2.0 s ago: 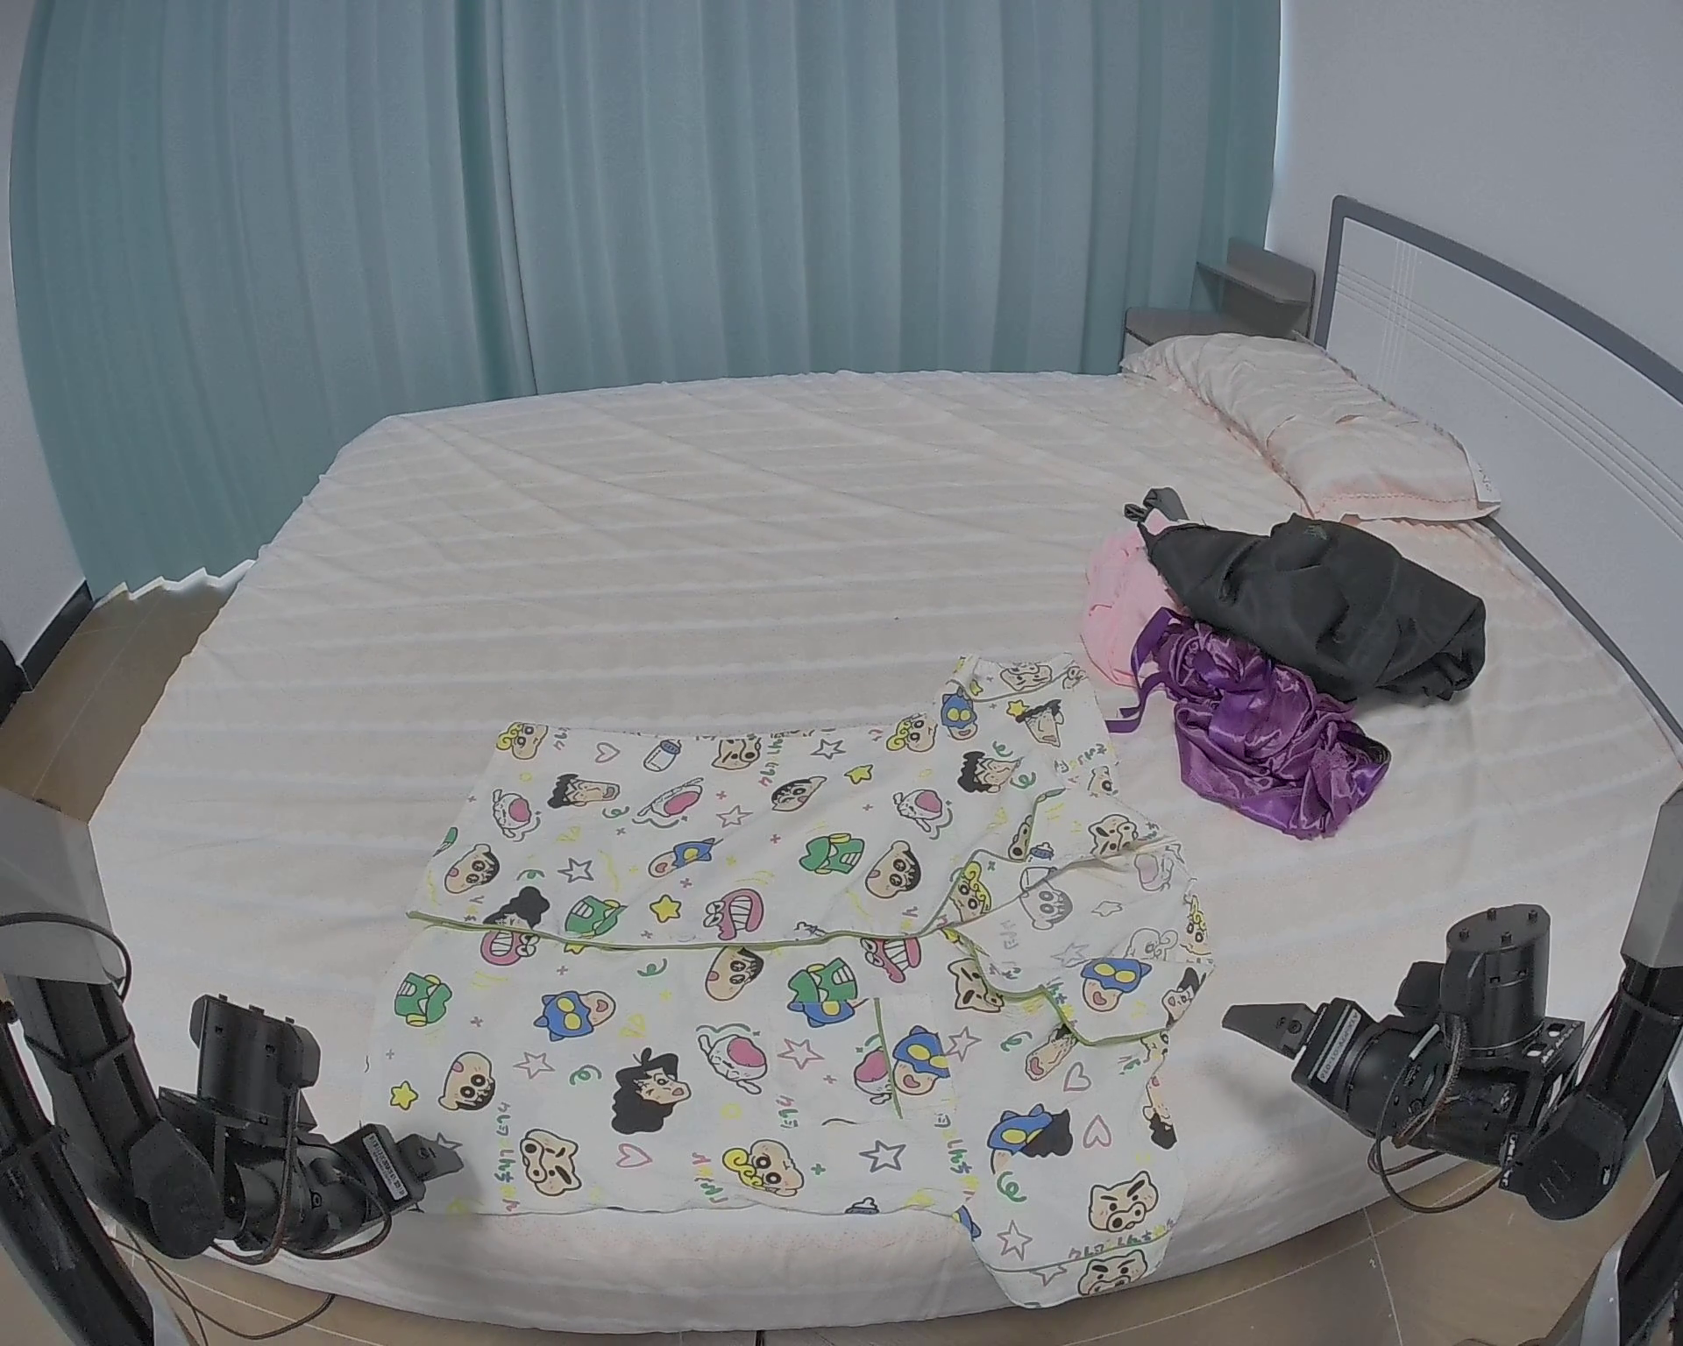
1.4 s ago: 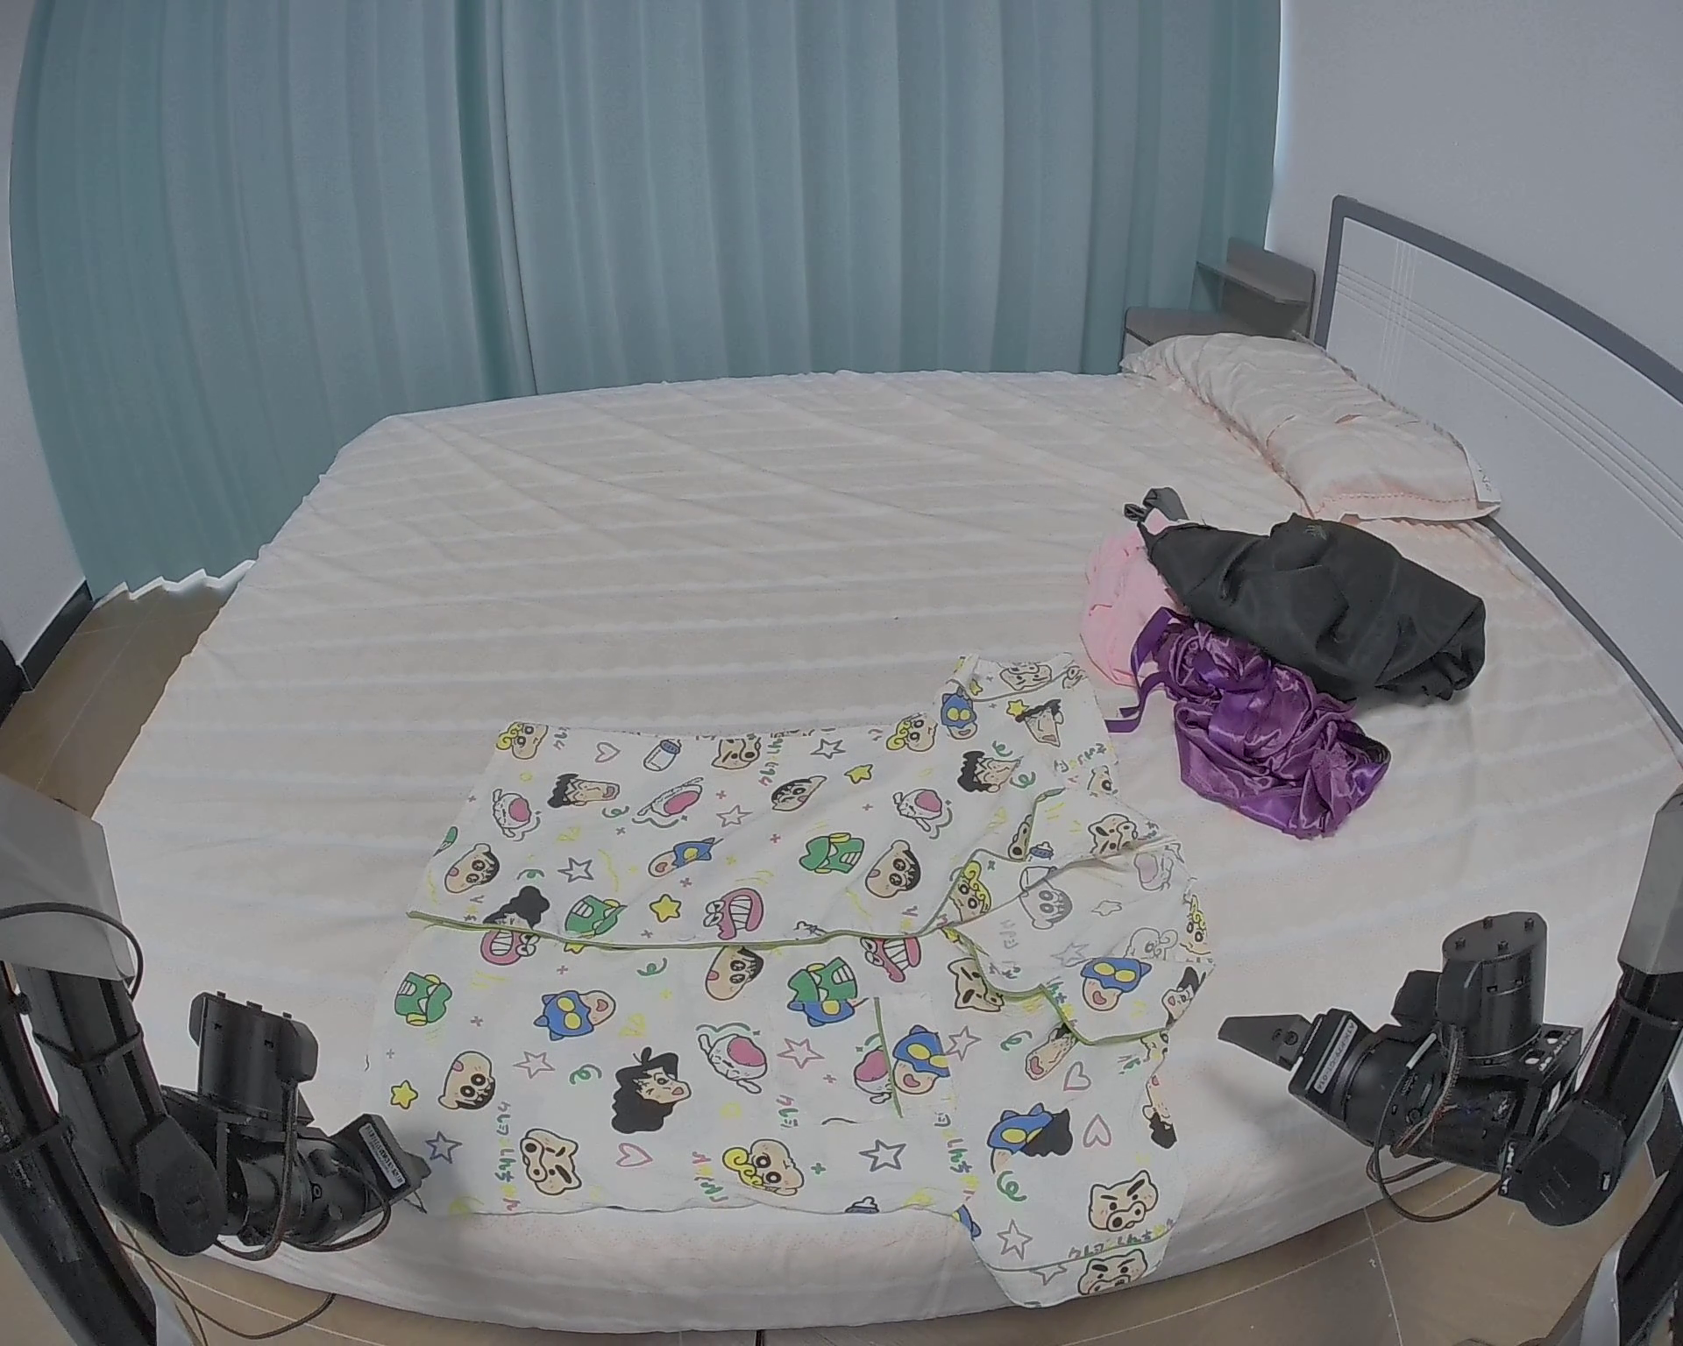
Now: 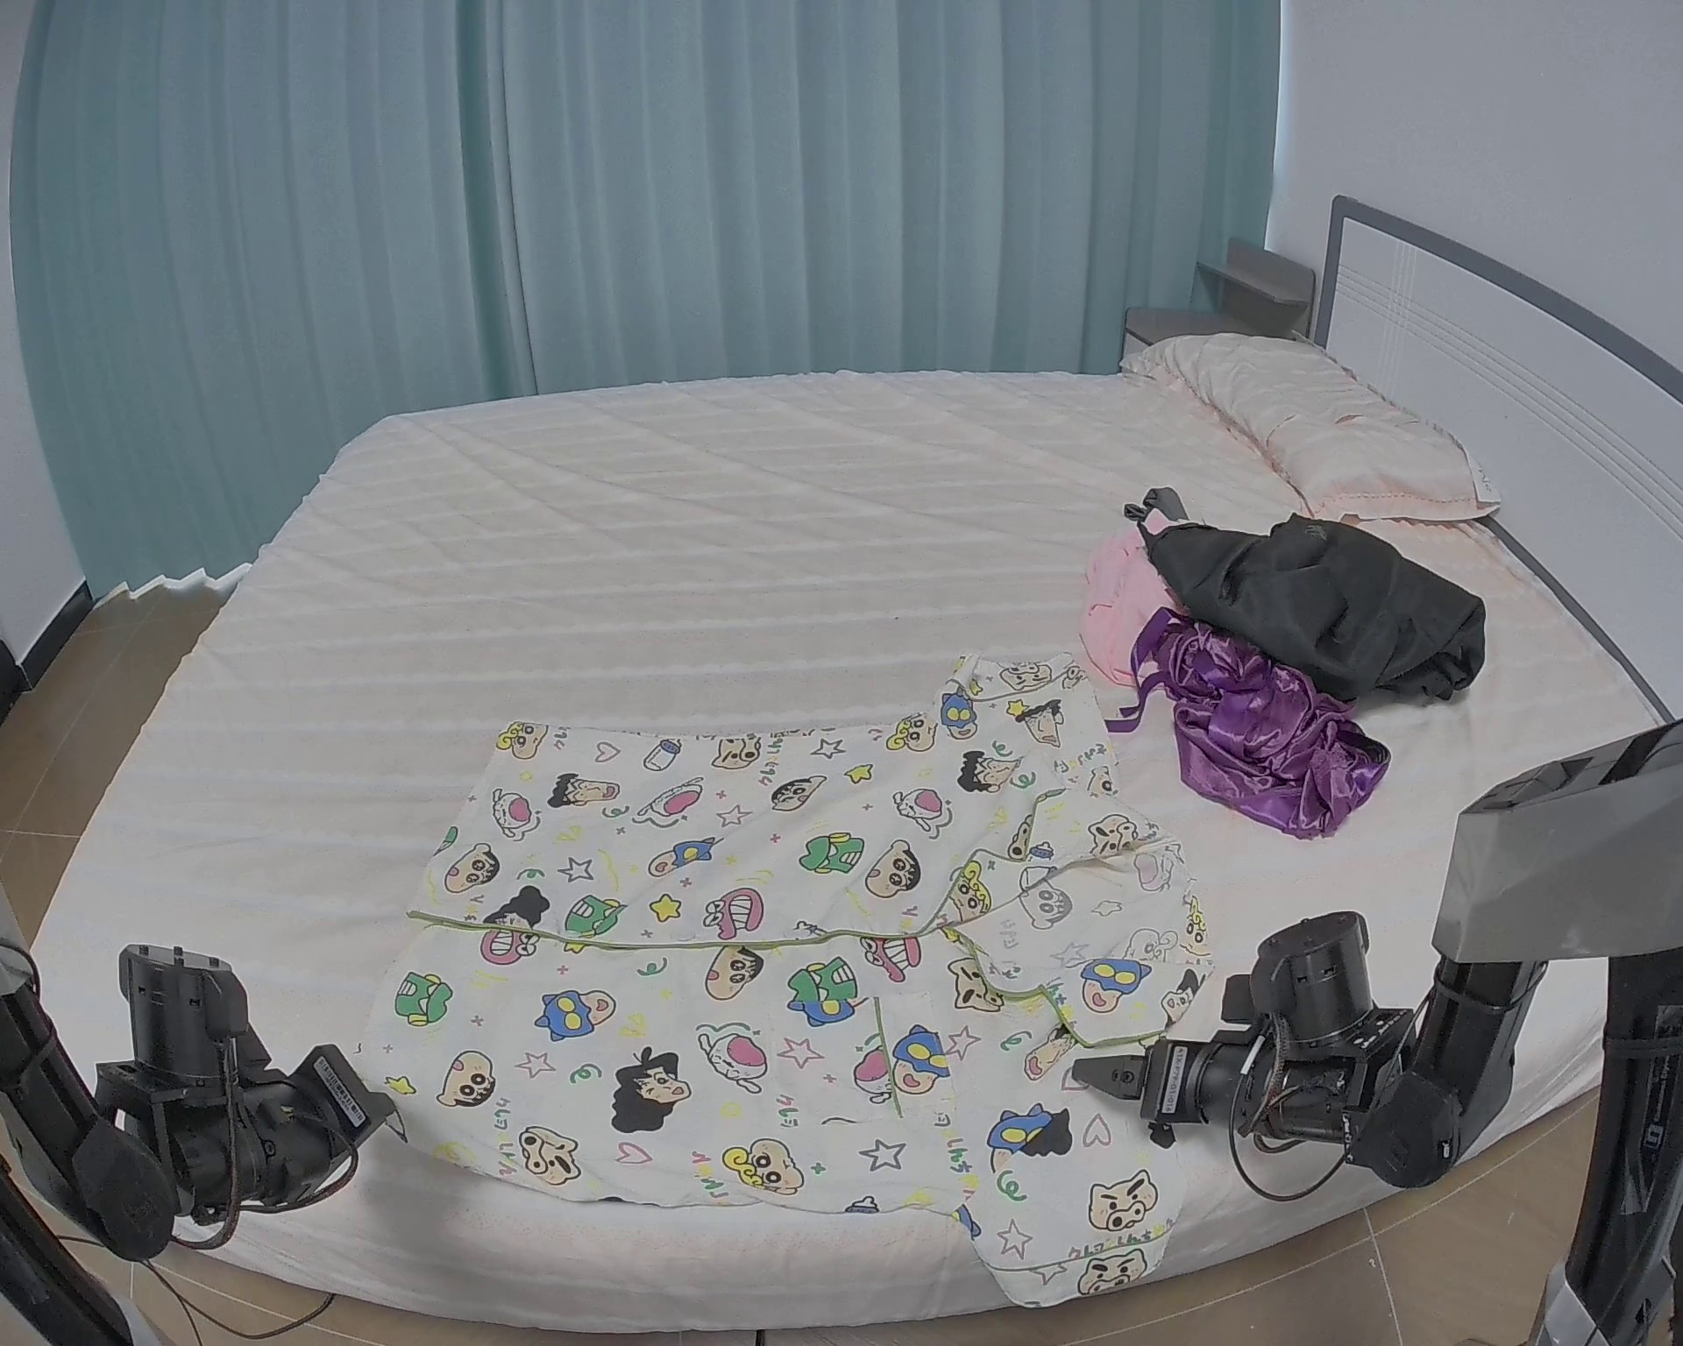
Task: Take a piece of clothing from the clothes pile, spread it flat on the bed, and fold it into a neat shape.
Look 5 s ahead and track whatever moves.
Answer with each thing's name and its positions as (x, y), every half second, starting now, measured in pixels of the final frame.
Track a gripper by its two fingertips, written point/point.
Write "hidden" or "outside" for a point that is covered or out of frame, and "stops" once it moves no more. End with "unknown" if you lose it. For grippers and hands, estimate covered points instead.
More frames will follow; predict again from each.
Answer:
white cartoon-print pajama shirt: (813, 970) (816, 962) (820, 948) (821, 944) (823, 946) (823, 946) (823, 946) (825, 951) (828, 964) (826, 986) (815, 1036)
robot's left gripper: (384, 1109)/(388, 1104) (382, 1106)/(387, 1102) (381, 1100)/(385, 1096) (381, 1100)/(385, 1095) (382, 1100)/(386, 1095) (383, 1100)/(387, 1095) (384, 1100)/(388, 1095) (384, 1099)/(388, 1094) (382, 1123)/(386, 1118) (372, 1200)/(378, 1197) (362, 1256)/(368, 1255)
robot's right gripper: (1079, 1065)/(1178, 1073) (1117, 1012)/(1123, 1013) (1111, 944)/(1116, 945) (1098, 956)/(1192, 975) (1151, 1043)/(1247, 1042) (1124, 1152)/(1223, 1127) (1110, 1149)/(1208, 1126) (1173, 1157)/(1179, 1156) (1225, 1185)/(1231, 1183) (1257, 1213)/(1264, 1211) (1293, 1258)/(1299, 1255)

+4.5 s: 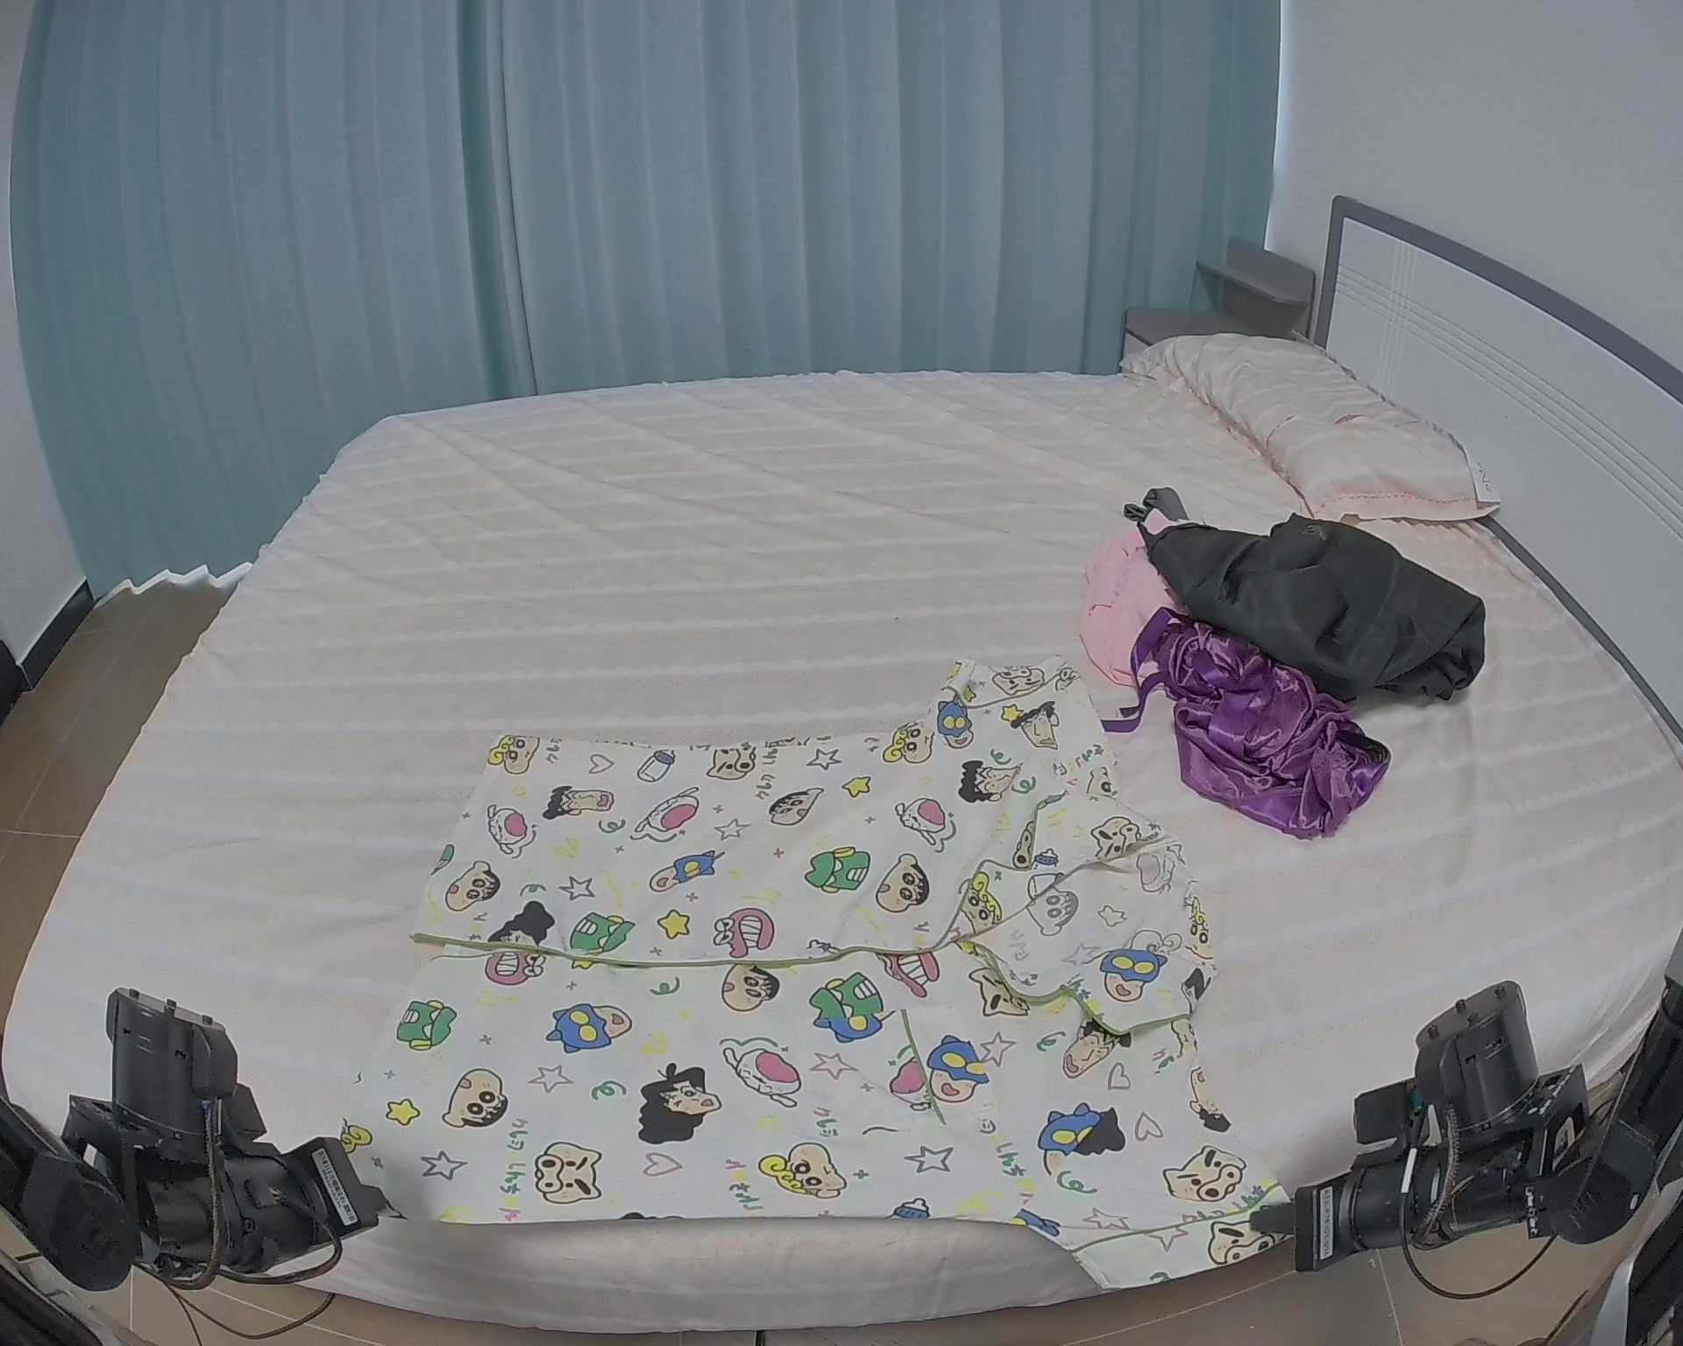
white cartoon-print pajama shirt: (826, 986) (815, 1036) (815, 1044) (815, 1013) (815, 983) (815, 957) stops
robot's left gripper: (372, 1200)/(378, 1197) (362, 1256)/(368, 1255) (366, 1270)/(373, 1270) (376, 1156)/(383, 1153) (416, 1050)/(421, 1045) (430, 976)/(434, 970) (448, 961)/(452, 955) (459, 956)/(463, 949) (417, 1001)/(479, 903) (368, 1026)/(423, 917) (377, 1047)/(427, 933)
robot's right gripper: (1257, 1213)/(1264, 1211) (1293, 1258)/(1299, 1255) (1293, 1268)/(1299, 1265) (1281, 1162)/(1288, 1160) (1251, 1035)/(1258, 1036) (1212, 956)/(1218, 958) (1182, 917)/(1188, 920) (1168, 898)/(1174, 902) (1130, 857)/(1217, 920) (1147, 842)/(1232, 931) (1084, 864)/(1175, 944)

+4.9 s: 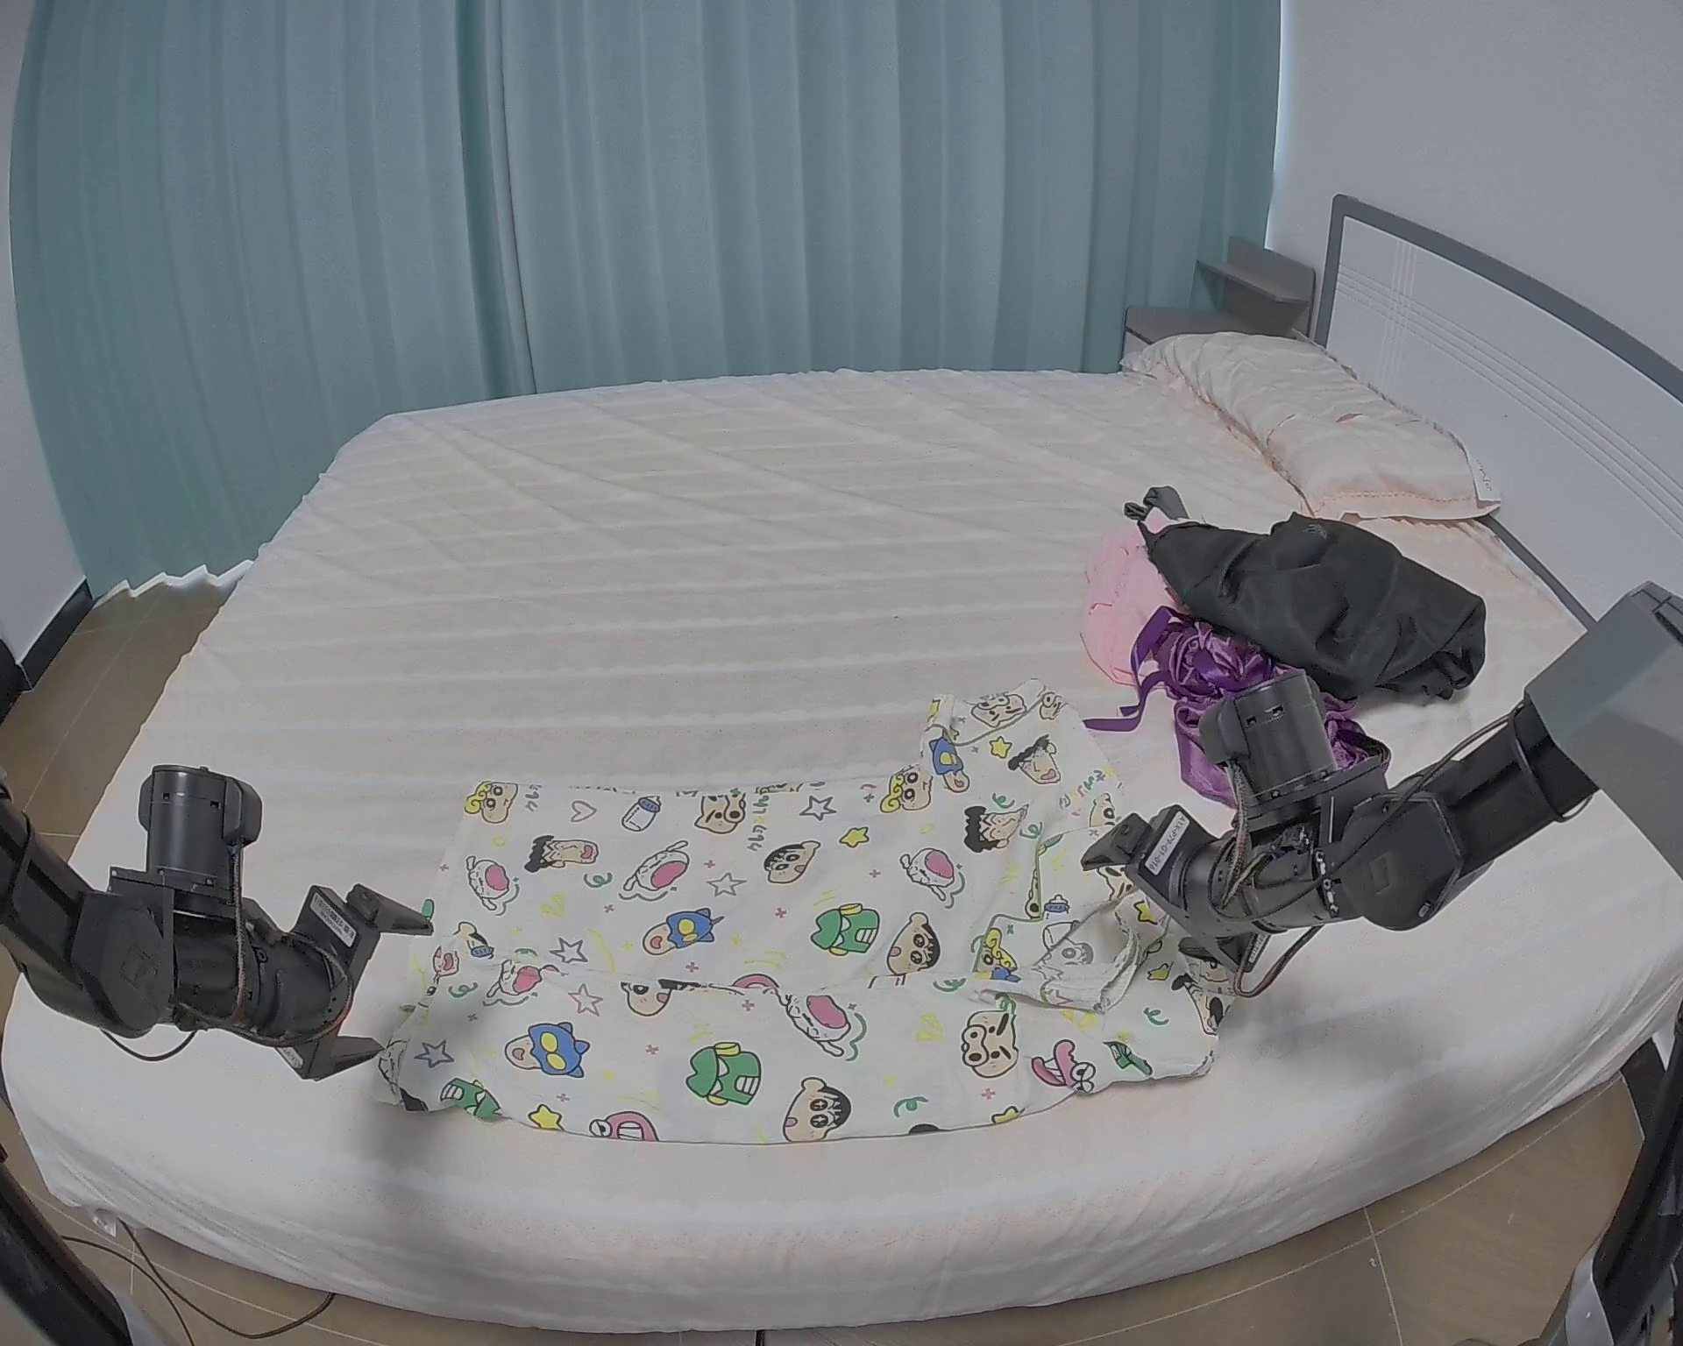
robot's left gripper: (375, 1043)/(425, 930) (377, 1048)/(426, 934) (364, 1033)/(410, 918) (400, 1078)/(452, 967) (412, 1101)/(467, 992) (415, 1103)/(470, 996) (415, 1107)/(470, 1000) (416, 1104)/(470, 997) (416, 1104)/(470, 996) (414, 1103)/(467, 995) (394, 1083)/(442, 973)
robot's right gripper: (1093, 860)/(1184, 942) (1065, 886)/(1157, 962) (1115, 945)/(1120, 949) (1151, 921)/(1157, 924) (1128, 972)/(1135, 974) (1078, 1054)/(1222, 1071) (1084, 990)/(1215, 1040) (1013, 1000)/(1123, 1071) (1028, 1019)/(1132, 1086) (1011, 975)/(1119, 1044) (892, 960)/(1013, 1020)

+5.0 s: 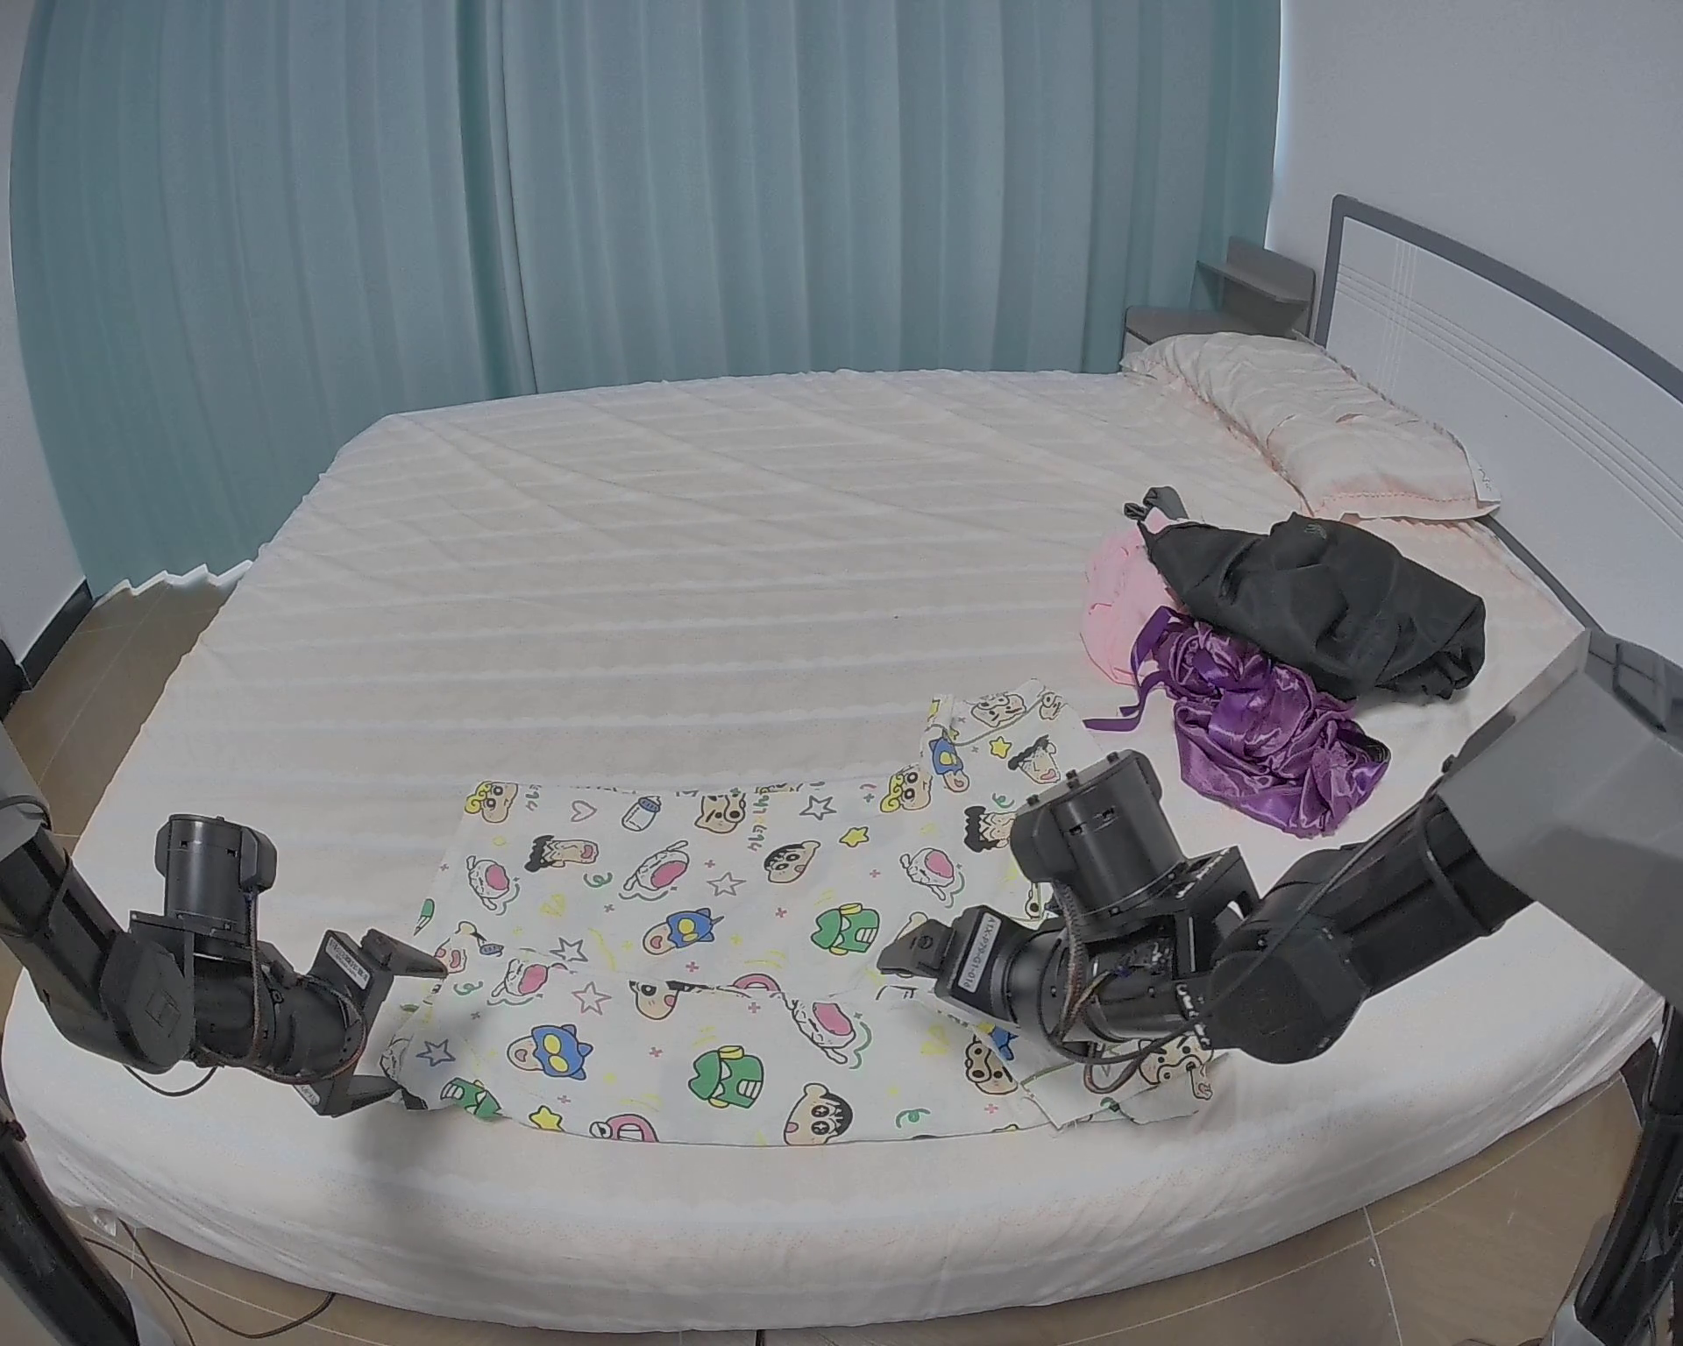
robot's right gripper: (892, 960)/(1013, 1020) (856, 988)/(979, 1040) (849, 951)/(968, 1004) (874, 955)/(1000, 1007) (1100, 1015)/(1217, 1055) (1178, 1017)/(1284, 1039) (1166, 1024)/(1255, 1043) (1209, 1031)/(1214, 1032) (1214, 1037)/(1220, 1038) (1219, 1037)/(1225, 1038) (1220, 1066)/(1226, 1067)

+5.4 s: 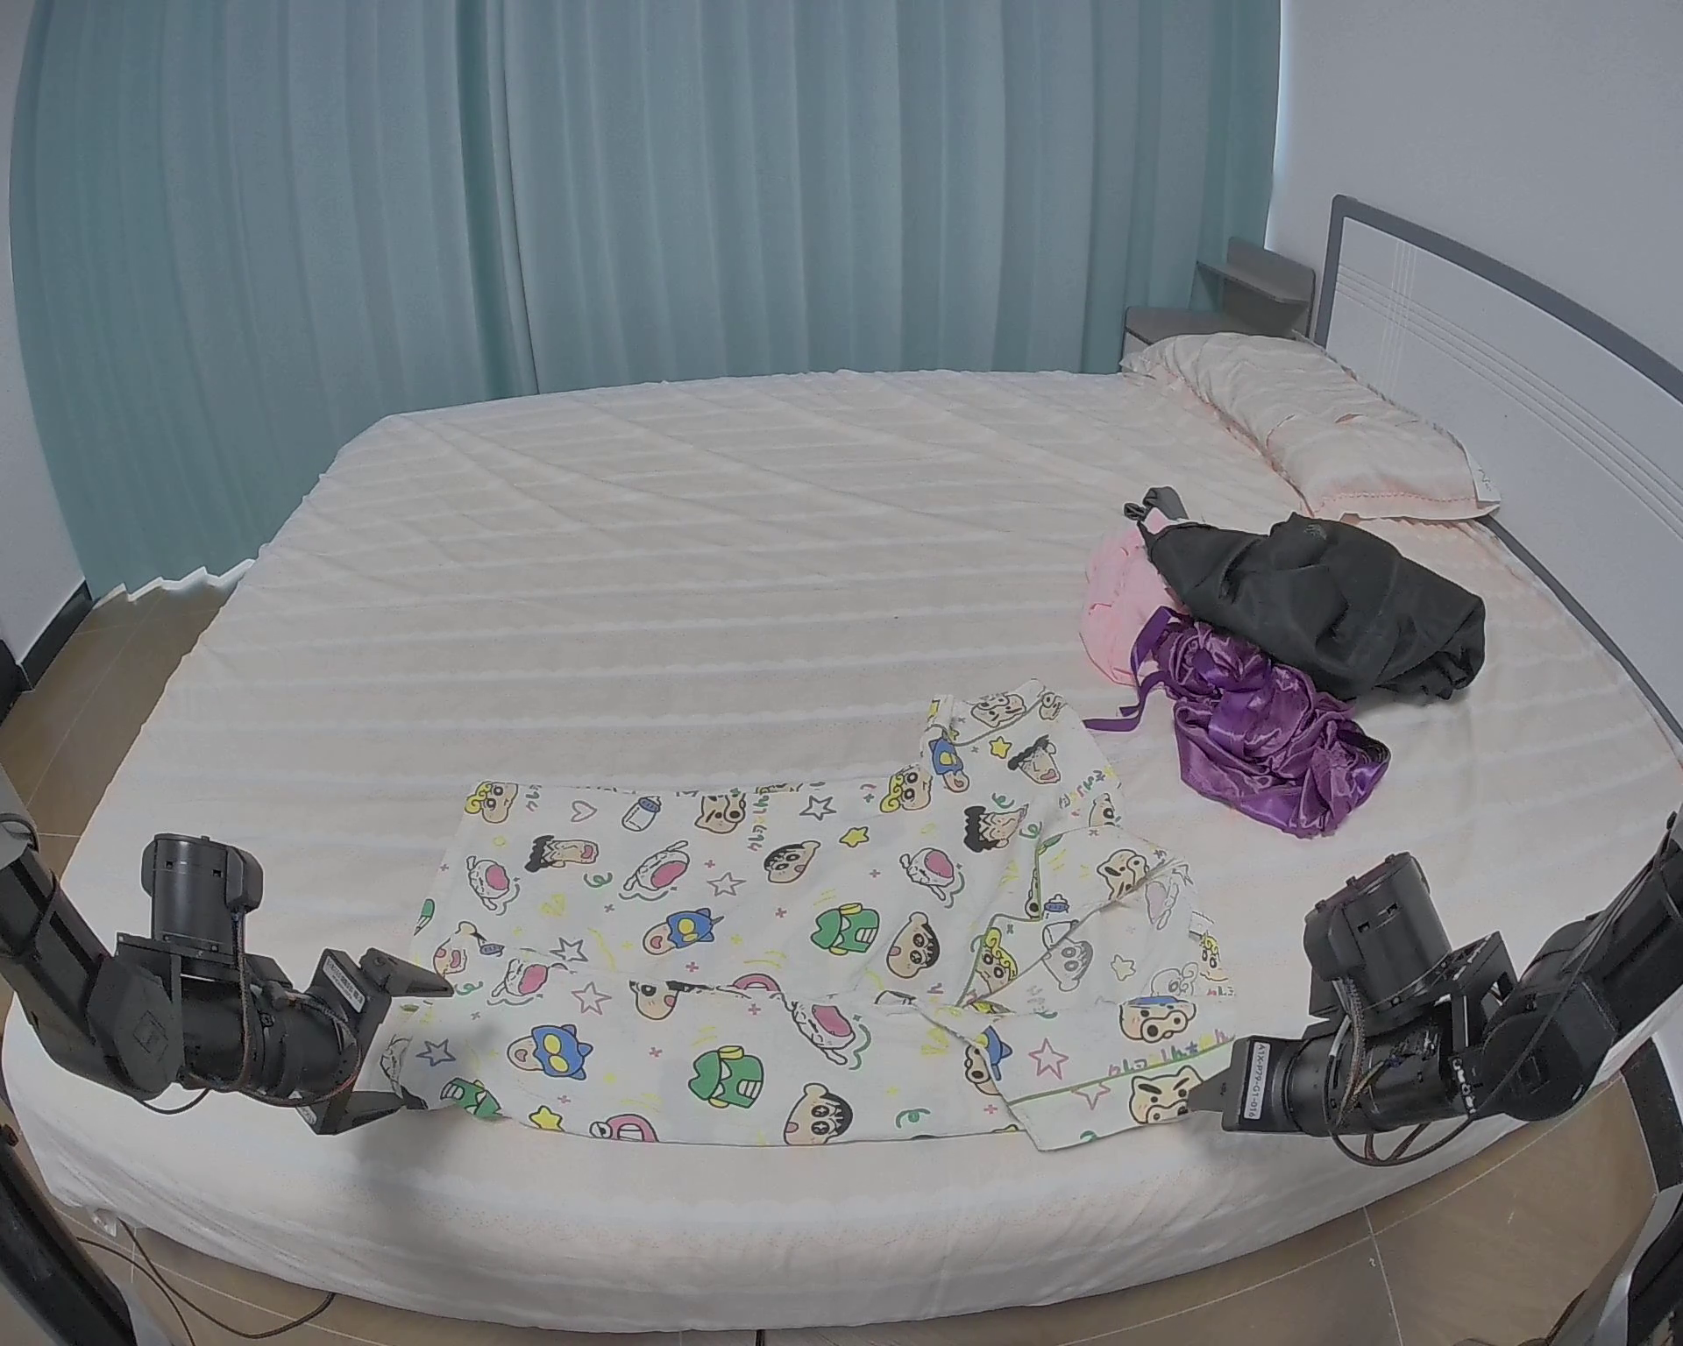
white cartoon-print pajama shirt: (826, 957) (823, 957) (823, 957) (823, 957) (822, 957) (819, 958) (818, 960) (818, 967) (820, 995) (825, 1039) (836, 1066)
robot's left gripper: (399, 1099)/(447, 991) (397, 1095)/(445, 987) (351, 1023)/(424, 949) (380, 1016)/(471, 1001) (405, 1048)/(452, 1044) (401, 1088)/(407, 1088) (355, 1094)/(434, 1092) (321, 1080)/(400, 1050) (308, 1074)/(381, 1032) (320, 1087)/(391, 1046) (322, 1095)/(393, 1054)
robot's right gripper: (1199, 1096)/(1259, 1101) (1120, 1045)/(1238, 1068) (1121, 1008)/(1234, 1044) (1147, 1017)/(1253, 1055) (1147, 1026)/(1253, 1063) (1147, 1028)/(1253, 1064) (1146, 1031)/(1252, 1067) (1183, 987)/(1284, 1032) (1227, 998)/(1323, 1045) (1242, 1008)/(1336, 1056) (1245, 1006)/(1338, 1054)

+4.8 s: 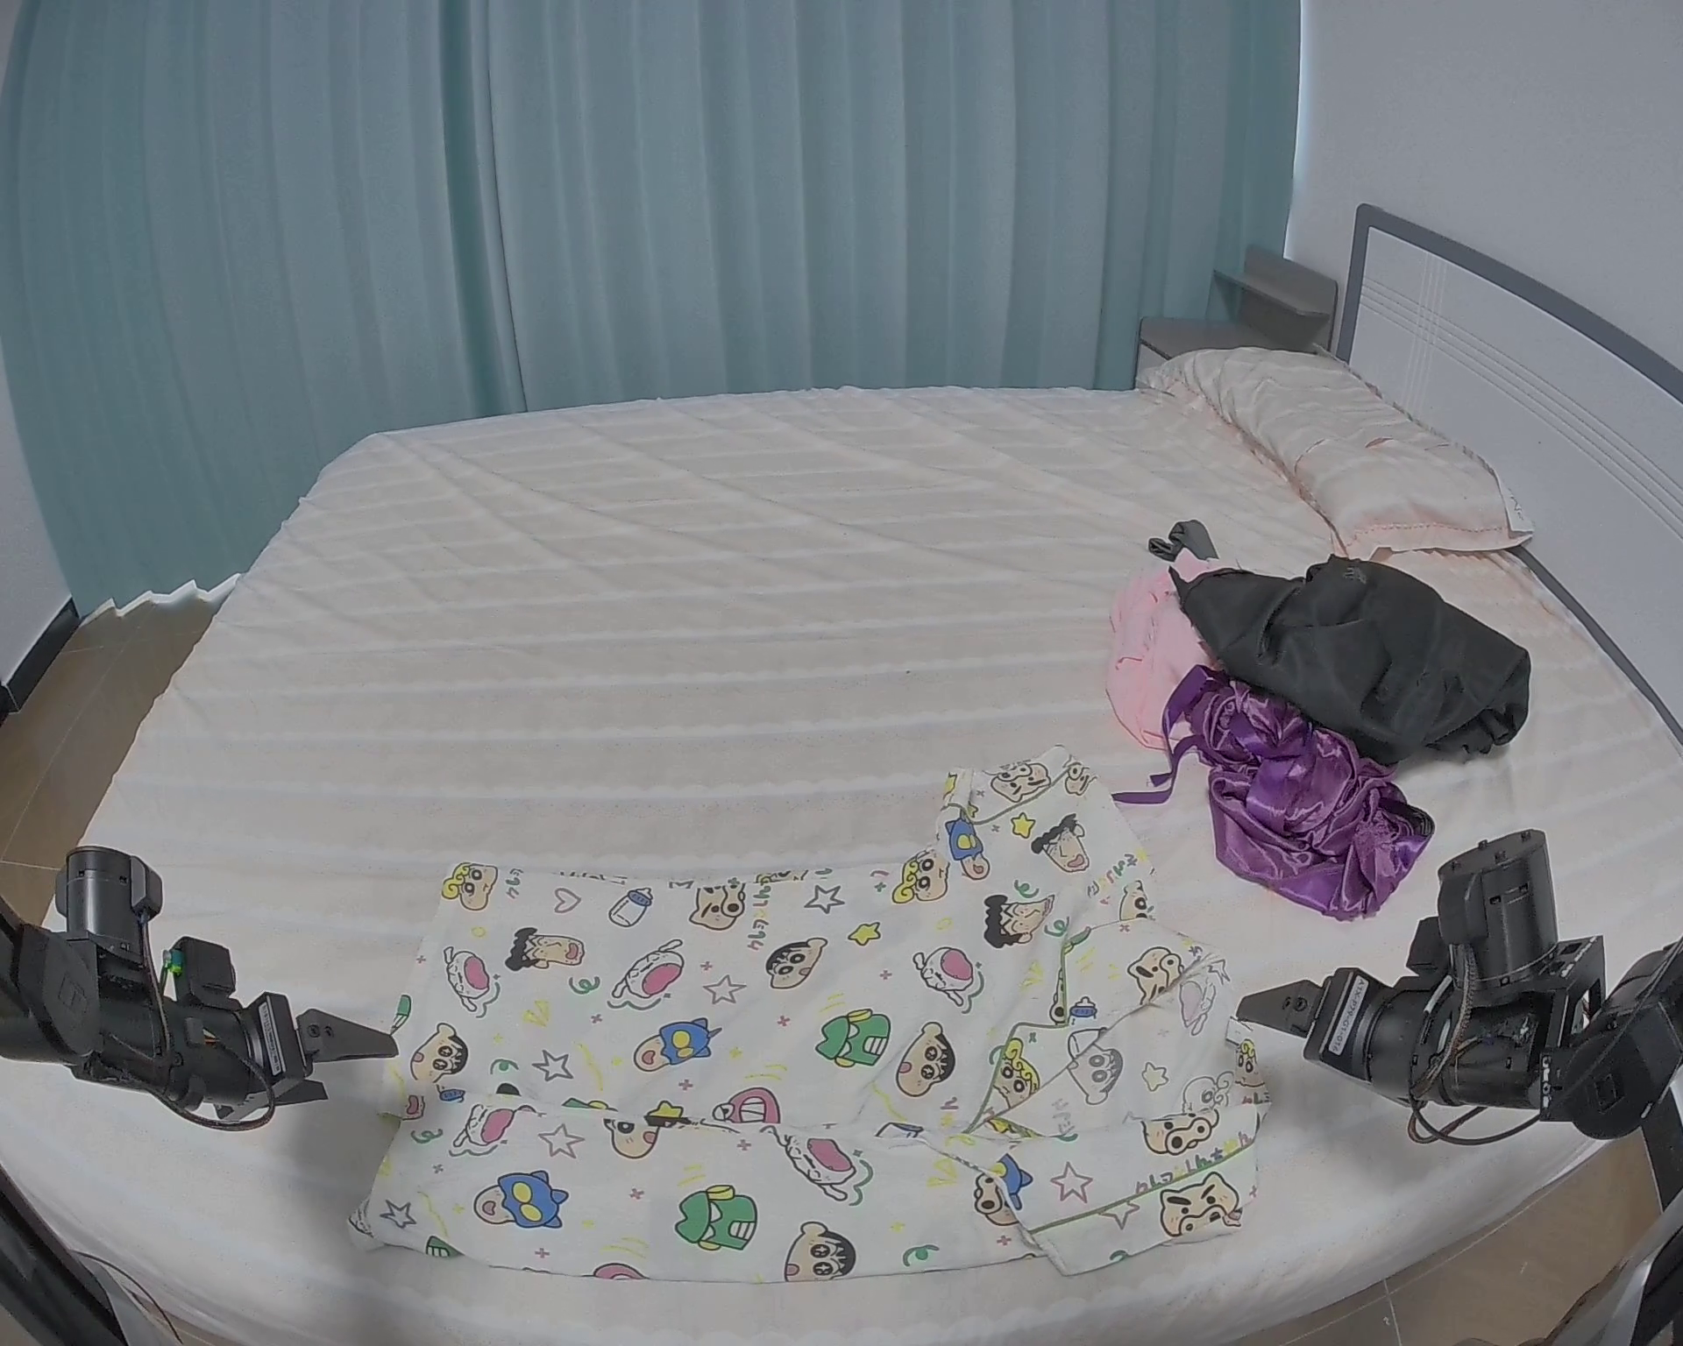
white cartoon-print pajama shirt: (828, 1065) (847, 1069) stops
robot's left gripper: (321, 1091)/(392, 1049) (324, 1098)/(394, 1057) (342, 1076)/(418, 1030) (355, 966)/(438, 925) (435, 909)/(520, 876) (474, 904)/(558, 874) (513, 899)/(518, 897) (480, 867)/(485, 865) (469, 863)/(474, 862) (469, 873)/(475, 871) (464, 858)/(469, 856)
robot's right gripper: (1245, 1007)/(1338, 1055) (1245, 1006)/(1339, 1054) (1243, 1004)/(1337, 1052) (1241, 1011)/(1335, 1056) (1235, 1008)/(1331, 1050) (1229, 1010)/(1324, 1052) (1200, 934)/(1295, 982) (1143, 818)/(1235, 865) (1087, 813)/(1176, 843) (1101, 840)/(1119, 844) (1120, 818)/(1124, 819)

